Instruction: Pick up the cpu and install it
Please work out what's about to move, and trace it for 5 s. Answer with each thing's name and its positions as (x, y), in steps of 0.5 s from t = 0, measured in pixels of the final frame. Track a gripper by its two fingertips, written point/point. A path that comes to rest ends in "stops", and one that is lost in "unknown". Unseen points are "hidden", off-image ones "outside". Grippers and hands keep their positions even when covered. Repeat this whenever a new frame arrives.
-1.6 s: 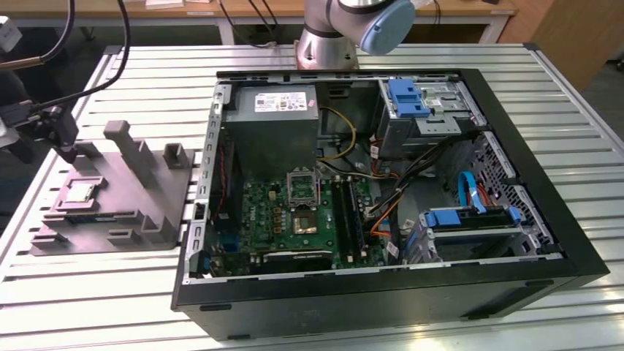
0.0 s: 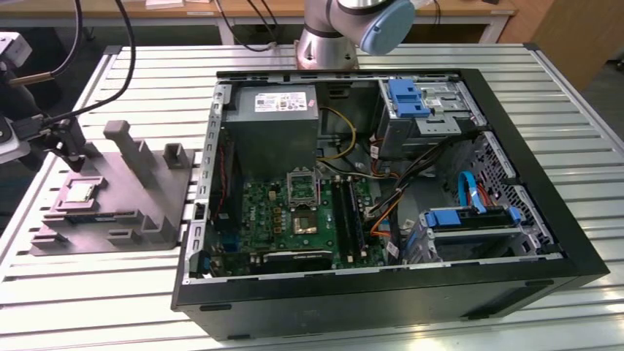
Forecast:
gripper: (82, 173)/(47, 174) (83, 173)/(47, 174) (83, 174)/(48, 175) (85, 176)/(50, 177) (87, 178)/(52, 180) (89, 181)/(55, 182) (90, 181)/(55, 182) (90, 182)/(55, 183) (91, 183)/(56, 184) stops

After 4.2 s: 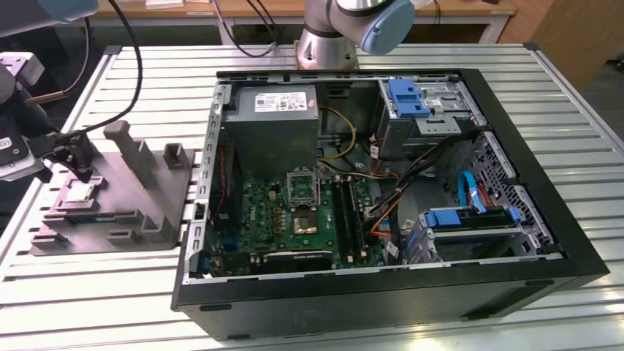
gripper: (91, 184)/(57, 185) (92, 186)/(58, 187) (93, 188)/(59, 189) (95, 190)/(61, 191) (95, 191)/(62, 192) (96, 192)/(62, 193) (98, 193)/(60, 194) stops

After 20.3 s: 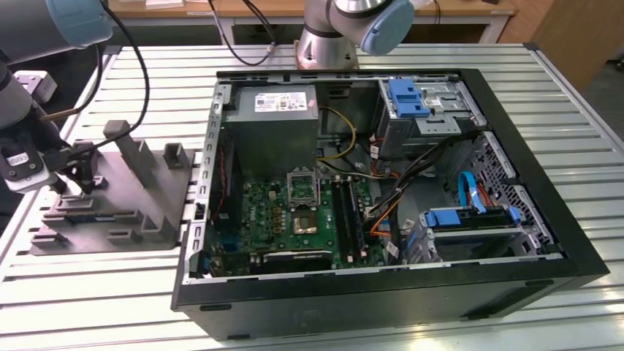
square silver CPU chip: (74, 187) (73, 187) (70, 184) (67, 181) (65, 180) (63, 177) (61, 175) (59, 173) (57, 172) stops
gripper: (93, 194)/(70, 195) (92, 194)/(69, 194) (90, 191)/(67, 192) (87, 188)/(63, 189) (85, 186)/(61, 187) (82, 183)/(58, 184) (81, 182)/(56, 182) (79, 180)/(54, 180) (77, 178)/(52, 179) (75, 176)/(50, 177) (74, 174)/(48, 174)

